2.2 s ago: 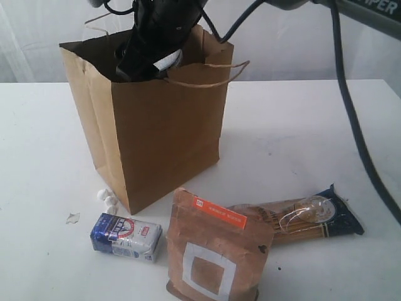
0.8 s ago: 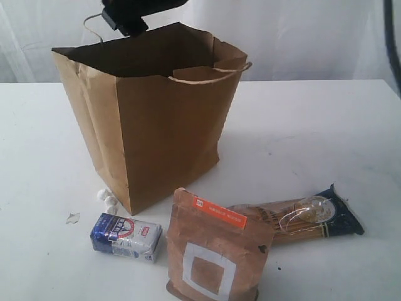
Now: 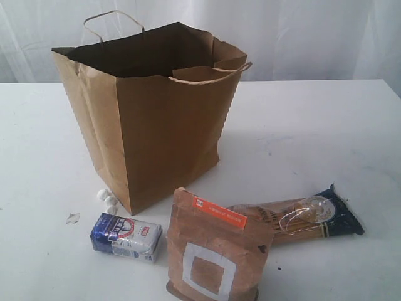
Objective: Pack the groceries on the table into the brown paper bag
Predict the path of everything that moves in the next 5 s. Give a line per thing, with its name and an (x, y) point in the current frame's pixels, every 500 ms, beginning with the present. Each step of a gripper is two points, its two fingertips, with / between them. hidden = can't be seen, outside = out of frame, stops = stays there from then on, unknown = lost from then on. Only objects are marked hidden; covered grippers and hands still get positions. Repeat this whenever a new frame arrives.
blue and white packet: (126, 237) (126, 237) (126, 237) (126, 237) (126, 237) (125, 238) (122, 242) (106, 238) (60, 207) (16, 142) (27, 66)
robot's right gripper: outside (65, 139)/(66, 138) (123, 237)/(130, 223) (94, 277)/(114, 217) (118, 255)/(134, 209) (125, 265)/(137, 221) (126, 259)/(134, 230) (108, 256)/(117, 225) (66, 232)/(78, 197) (11, 166)/(24, 128) (22, 75)/(34, 35)

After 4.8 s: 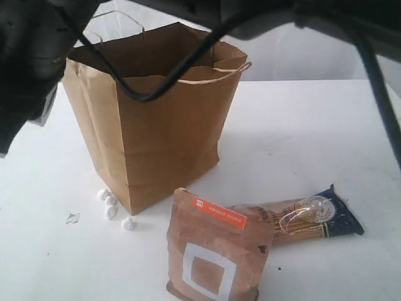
blue and white packet: (6, 88) (58, 34) (112, 14) (125, 26) (127, 42) (123, 49) (135, 60) (151, 73) (160, 80) hidden hidden
robot's right gripper: (4, 112)/(16, 72) (67, 55)/(79, 17) (112, 26)/outside (121, 34)/(141, 5) (124, 56)/(144, 31) (118, 67)/(140, 43) (111, 67)/(135, 43) (105, 62)/(133, 34) (100, 47)/(130, 18) (108, 33)/(140, 4) outside

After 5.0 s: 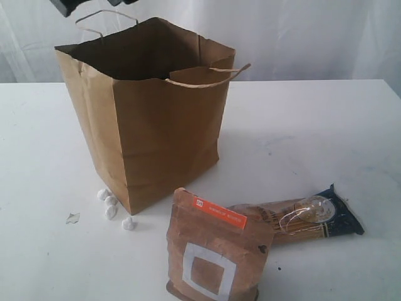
robot's left gripper: outside outside outside outside outside outside outside outside outside outside outside/(1, 260)
robot's right gripper: outside (188, 15)/(200, 8) (356, 161)/(367, 154) (304, 271)/(312, 265) (393, 200)/outside outside outside outside outside stops

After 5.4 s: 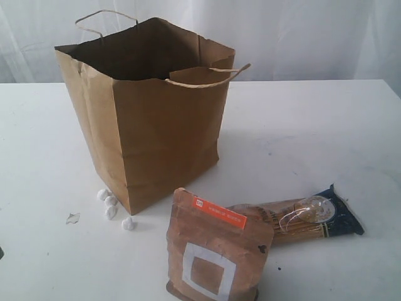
small white wrapped candy: (128, 223) (128, 223) (128, 223) hidden hidden hidden hidden (135, 228) (126, 229) (81, 162) hidden
robot's left gripper: outside outside (49, 177)/(82, 185) (92, 200)/(124, 209) (115, 221)/(145, 232) (121, 217)/(151, 229) (128, 227)/(142, 232) (130, 233)/(139, 236) (123, 235)/(126, 237) (76, 171)/(80, 173) (69, 36)/(74, 37)

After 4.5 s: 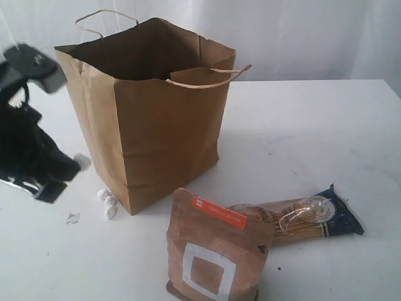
robot's left gripper: (76, 171)/(80, 173) (69, 36)/(74, 37) (120, 72)/(124, 74) (110, 65)/(146, 75) (102, 33)/(142, 43) outside outside (5, 133)/(40, 152) (54, 200)/(86, 213) (77, 212)/(111, 212) (93, 202)/(128, 200)

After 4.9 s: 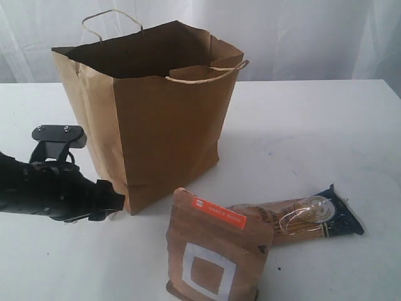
small white wrapped candy: (111, 212) hidden hidden hidden (86, 216) (86, 216) (86, 216) (86, 216) (86, 216) (86, 216) hidden
small white wrapped candy: hidden hidden hidden hidden (91, 198) hidden hidden hidden hidden (81, 203) hidden
small white wrapped candy: hidden hidden hidden hidden (101, 192) hidden hidden hidden hidden (75, 193) (75, 193)
robot's left gripper: (90, 202)/(126, 200) (93, 212)/(128, 210) (90, 207)/(124, 204) (78, 205)/(113, 199) (68, 190)/(104, 183) (70, 173)/(106, 166) (69, 197)/(104, 191) (77, 192)/(111, 186) (52, 191)/(88, 187) (47, 162)/(85, 160) (65, 211)/(101, 205)

